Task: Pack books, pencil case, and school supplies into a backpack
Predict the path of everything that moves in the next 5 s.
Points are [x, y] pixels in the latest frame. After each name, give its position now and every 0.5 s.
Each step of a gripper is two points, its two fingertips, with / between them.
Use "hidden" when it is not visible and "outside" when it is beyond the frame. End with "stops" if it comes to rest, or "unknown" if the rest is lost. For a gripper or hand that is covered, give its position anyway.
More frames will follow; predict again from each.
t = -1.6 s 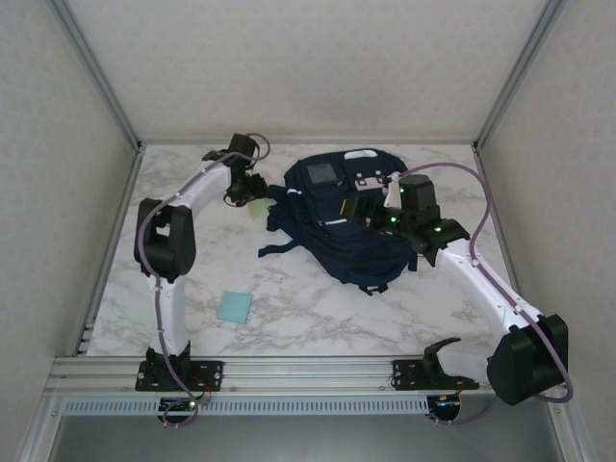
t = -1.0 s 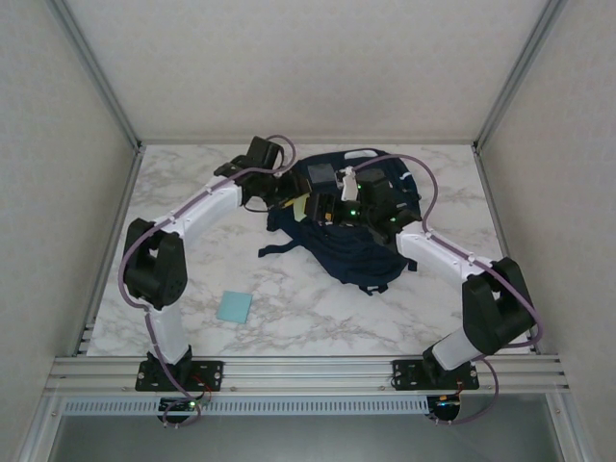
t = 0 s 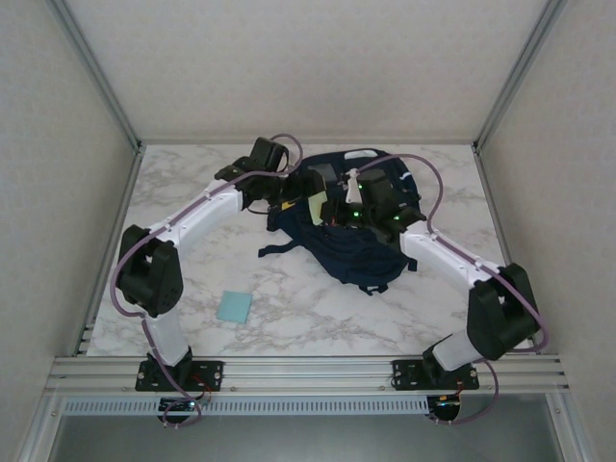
pale green sticky note pad: [318, 207] [365, 210] [412, 214] [440, 216] [416, 217] [373, 211] [357, 205] hidden hidden hidden hidden
left gripper: [324, 184]/[289, 207] [341, 205]/[316, 222] [358, 226]/[343, 237] [363, 228]/[356, 235] [354, 207]/[350, 213] [352, 197]/[349, 203] [352, 195]/[342, 201] [353, 198]/[324, 204] [333, 218]/[300, 227] [283, 264]/[270, 280] [253, 293]/[250, 314]
right gripper: [322, 209]/[324, 217] [364, 213]/[366, 220] [405, 218]/[408, 224] [430, 221]/[433, 227] [411, 221]/[415, 227] [374, 215]/[378, 223] [362, 207]/[370, 218] [372, 203]/[389, 221] [376, 200]/[400, 222] stops

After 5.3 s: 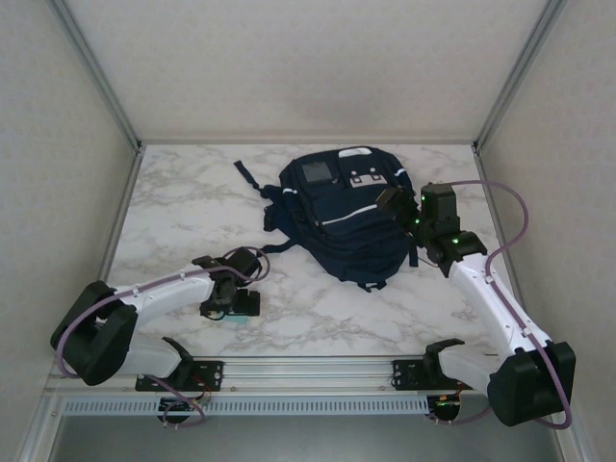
teal sticky note pad: [235, 307] [236, 303] [272, 273] [307, 243] [325, 231] [330, 229] [336, 227] [345, 226] [373, 226] [412, 227] [418, 228]
left gripper: [252, 295]/[249, 316] [249, 301]/[247, 311] [283, 273]/[279, 283] [316, 245]/[311, 255] [333, 233]/[328, 243] [339, 231]/[334, 243] [345, 229]/[341, 243] [346, 221]/[345, 245] [351, 213]/[346, 243] [365, 225]/[353, 239] [368, 234]/[359, 244]
right gripper: [378, 198]/[401, 223] [378, 198]/[401, 223] [364, 205]/[386, 228] [350, 211]/[371, 233] [344, 215]/[363, 235] [343, 216]/[359, 236] [344, 220]/[355, 236] [352, 225]/[356, 235] [380, 224]/[383, 231] [417, 223]/[422, 231] [422, 225]/[426, 233]

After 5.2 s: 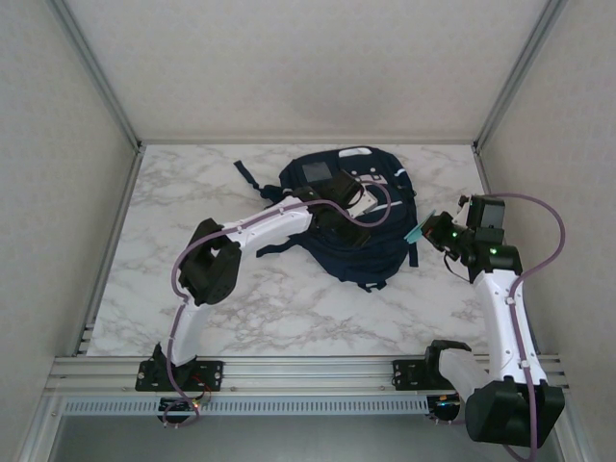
teal sticky note pad: [419, 228] [406, 229] [388, 222] [371, 215] [357, 209] hidden hidden hidden hidden hidden hidden
left gripper: [369, 237]/[361, 244] [357, 212]/[352, 218] [358, 202]/[353, 209] [358, 192]/[355, 199] [360, 184]/[353, 192] [363, 186]/[337, 194] [340, 178]/[302, 193] [317, 185]/[293, 200] [304, 201]/[291, 213] [307, 217]/[290, 230] [313, 213]/[281, 236]
right gripper: [423, 225]/[426, 233] [411, 226]/[416, 234] [395, 218]/[401, 230] [378, 210]/[385, 226] [367, 206]/[378, 225] [379, 215]/[398, 237] [387, 223]/[408, 246] [389, 229]/[405, 251] [388, 222]/[402, 241] [387, 200]/[403, 219] [369, 205]/[389, 226]

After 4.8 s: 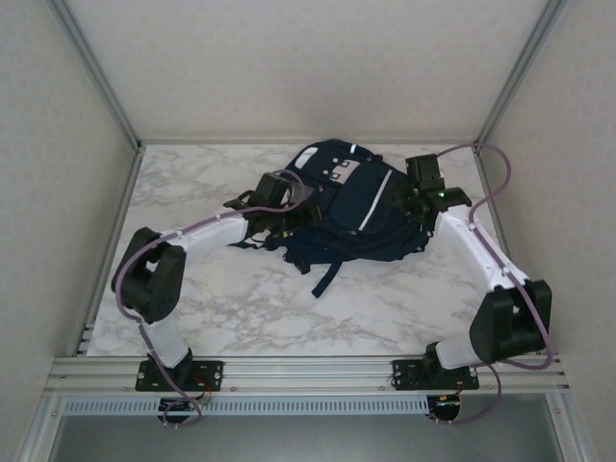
navy backpack: [347, 207] [346, 207] [346, 207] [345, 207] [345, 207] [345, 207] [344, 206] [344, 205] [345, 204] [344, 203] [328, 209]
left gripper: [320, 214]/[286, 236] [304, 211]/[274, 236] [300, 211]/[272, 234] [297, 209]/[270, 233] [295, 207]/[267, 231] [293, 205]/[264, 229] [299, 212]/[271, 237] [311, 218]/[284, 243] [325, 221]/[300, 243] [320, 221]/[312, 229] [294, 219]/[288, 224]
right gripper: [388, 194]/[406, 217] [340, 220]/[363, 240] [324, 213]/[348, 240] [325, 214]/[347, 241] [338, 222]/[355, 242] [351, 229]/[363, 244] [356, 232]/[369, 246] [358, 236]/[370, 248] [358, 240]/[368, 250] [358, 247]/[365, 251] [359, 249]/[365, 253]

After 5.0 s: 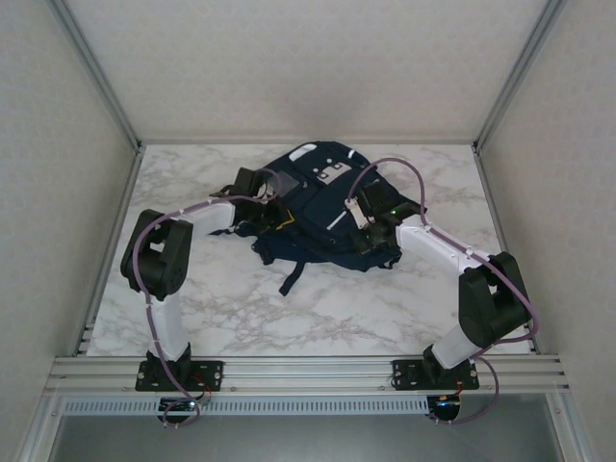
navy backpack: [328, 209] [324, 211] [320, 214] [318, 216] [318, 216] [319, 215] [318, 215] [317, 212] [307, 203] [302, 201] [298, 202]
left gripper: [294, 219]/[288, 224] [280, 203]/[267, 214] [267, 187]/[247, 203] [269, 192]/[246, 211] [290, 222]/[270, 240] [288, 226]/[280, 233] [283, 223]/[277, 228] [284, 221]/[278, 226] [281, 217]/[275, 222] [247, 218]/[244, 226] [206, 222]/[207, 232]
right gripper: [359, 249]/[365, 253] [338, 253]/[345, 259] [318, 257]/[326, 266] [305, 260]/[313, 269] [308, 259]/[316, 269] [327, 262]/[334, 268] [359, 261]/[365, 266] [376, 239]/[382, 244] [368, 215]/[374, 219] [375, 216]/[379, 223] [386, 223]/[388, 234]

